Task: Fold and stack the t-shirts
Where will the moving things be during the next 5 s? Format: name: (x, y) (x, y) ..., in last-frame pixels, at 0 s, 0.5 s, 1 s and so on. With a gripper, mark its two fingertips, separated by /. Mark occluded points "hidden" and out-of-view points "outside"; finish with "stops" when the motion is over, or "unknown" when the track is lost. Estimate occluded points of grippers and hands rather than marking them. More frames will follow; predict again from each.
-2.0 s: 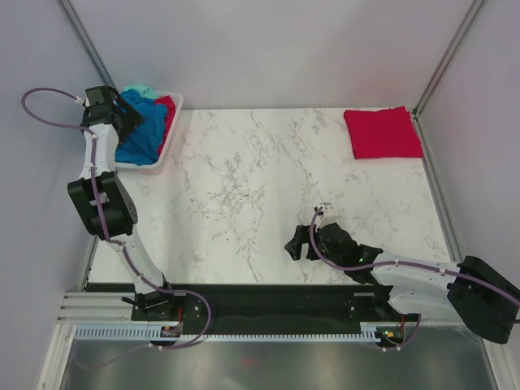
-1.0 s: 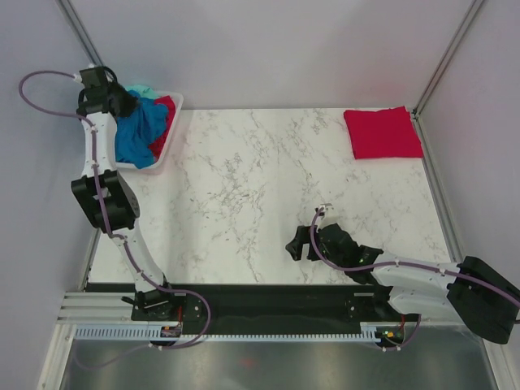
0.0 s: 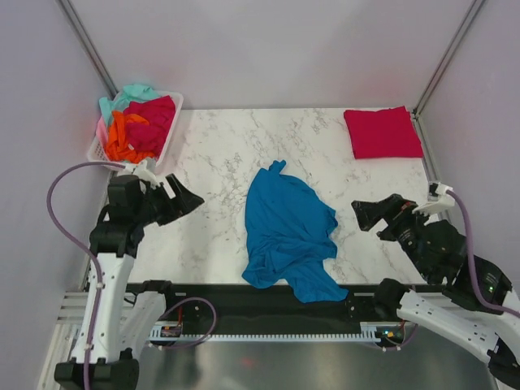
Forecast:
robot's left gripper: (184, 209)/(203, 200) (204, 231)/(224, 227) (205, 228)/(224, 224) stops
robot's right gripper: (352, 201)/(376, 206) (305, 244)/(329, 246) (280, 261)/(305, 261) (278, 260)/(303, 261) (271, 257)/(295, 258) (263, 269)/(284, 267) (272, 267)/(282, 266) (273, 265)/(288, 264) (274, 271)/(285, 270) (281, 265)/(281, 265) (253, 204)/(253, 204)

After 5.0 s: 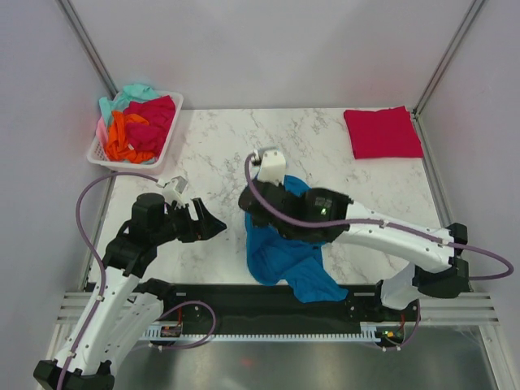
blue t-shirt: (288, 240) (296, 199) (301, 218) (302, 219) (299, 213) (289, 201) (295, 229) (299, 250) stops
robot's left gripper: (207, 227)/(225, 225) (209, 228)/(227, 227) (258, 271)/(279, 284) (279, 273)/(299, 285) (262, 244)/(262, 244) (184, 187)/(184, 187) (221, 174)/(233, 177) (217, 225)/(230, 224) (229, 236)/(241, 235) (228, 237)/(239, 236) (236, 228)/(236, 228)
robot's right gripper: (253, 204)/(253, 204) (352, 130)/(352, 130) (366, 173)/(366, 173) (362, 181)/(362, 181) (389, 178)/(389, 178) (448, 152)/(448, 152) (388, 156)/(388, 156) (373, 184)/(373, 184) (369, 188)/(369, 188) stops

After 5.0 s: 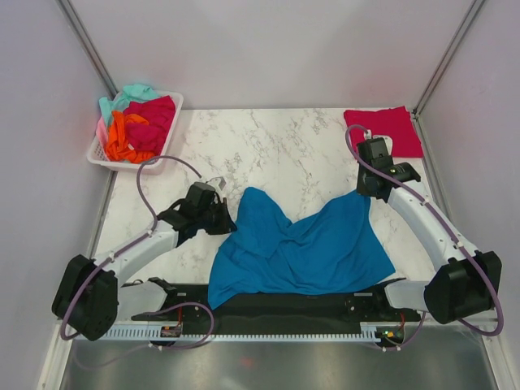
blue t-shirt: (299, 250) (309, 244) (260, 226) (290, 255) (292, 209) (292, 175) (292, 170) (291, 166) (284, 178) (280, 185) (280, 185)
robot's left gripper: (236, 228)/(236, 228) (225, 189)/(225, 189) (103, 178)/(103, 178) (66, 169)/(66, 169) (202, 122)/(220, 124) (204, 154)/(222, 154) (217, 208)/(233, 205) (223, 212)/(223, 212) (208, 226)/(208, 226) (209, 241)/(209, 241) (208, 241)/(208, 241)
robot's right gripper: (367, 190)/(367, 190) (375, 177)/(375, 177) (487, 191)/(487, 191) outside (353, 160)/(379, 162) (349, 167)/(377, 171) (343, 195)/(370, 199) (357, 199)/(383, 208) (364, 224)/(384, 242) (361, 231)/(380, 250) (367, 246)/(370, 250)

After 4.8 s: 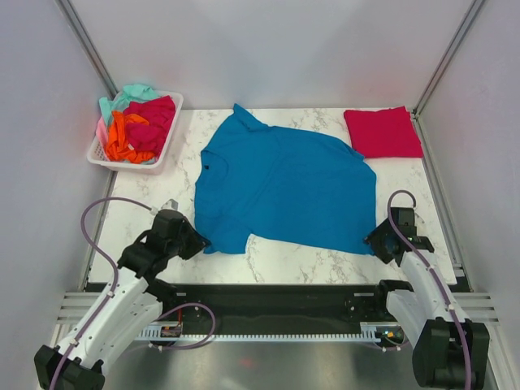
blue t-shirt: (280, 185) (280, 185) (280, 183) (279, 177) (279, 173) (279, 173) (279, 173) (279, 173) (280, 179) (282, 196) (282, 202)
robot's left gripper: (209, 242)/(209, 242) (206, 237)/(206, 237) (207, 215)/(207, 215) (218, 176)/(218, 176) (216, 155)/(224, 154) (185, 180)/(210, 172) (193, 218)/(213, 204) (200, 209)/(208, 204) (191, 193)/(191, 193) (187, 233)/(199, 221) (187, 173)/(201, 163)
robot's right gripper: (364, 241)/(374, 252) (368, 247)/(368, 247) (373, 232)/(373, 232) (371, 198)/(371, 198) (372, 191)/(373, 192) (383, 188)/(401, 207) (368, 209)/(383, 226) (372, 211)/(372, 211) (377, 213)/(377, 213) (381, 220)/(394, 241) (389, 194)/(403, 215)

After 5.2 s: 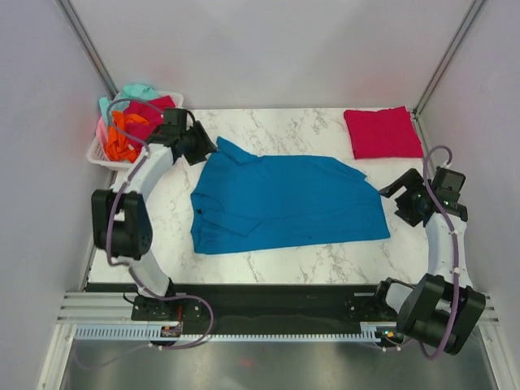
robot's left gripper: (207, 158)/(218, 150) (216, 134)/(227, 130) (216, 144)/(223, 141) (220, 145)/(220, 145) (216, 149)/(216, 149) (220, 154)/(220, 154) stops
robot's right gripper: (380, 192)/(395, 211) (369, 188)/(386, 205) (367, 188)/(385, 204) (350, 169)/(369, 181) (356, 160)/(369, 167) (358, 169)/(369, 174) (361, 172)/(363, 173) (363, 166)/(363, 166) (364, 152)/(375, 158) (359, 166)/(371, 173) (361, 170)/(362, 171)

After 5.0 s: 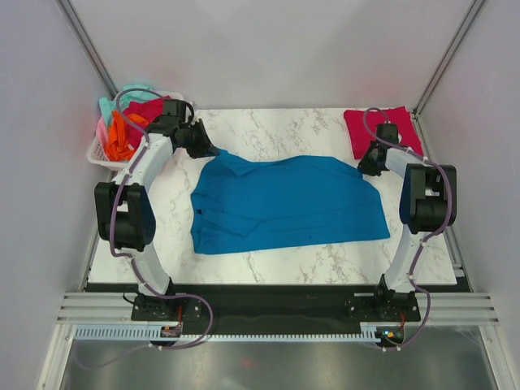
blue t-shirt: (284, 203) (284, 202) (287, 198) (290, 201) (289, 211) (288, 213) (288, 209) (288, 203) (288, 178) (278, 183) (266, 194)
robot's left gripper: (218, 153)/(218, 153) (218, 153)/(218, 153) (214, 137)/(214, 137) (212, 159)/(212, 159) (209, 191)/(209, 191) (207, 221)/(212, 218) (205, 226)/(212, 222) (216, 213)/(220, 210) (231, 130)/(246, 119) (225, 118)/(242, 108) (206, 169)/(226, 161)
robot's right gripper: (360, 170)/(363, 172) (361, 165)/(361, 165) (367, 137)/(367, 137) (373, 148)/(373, 148) (375, 173)/(375, 173) (373, 191)/(385, 200) (369, 175)/(386, 187) (360, 185)/(379, 196) (352, 195)/(371, 203) (320, 208)/(339, 213) (269, 246)/(289, 248)

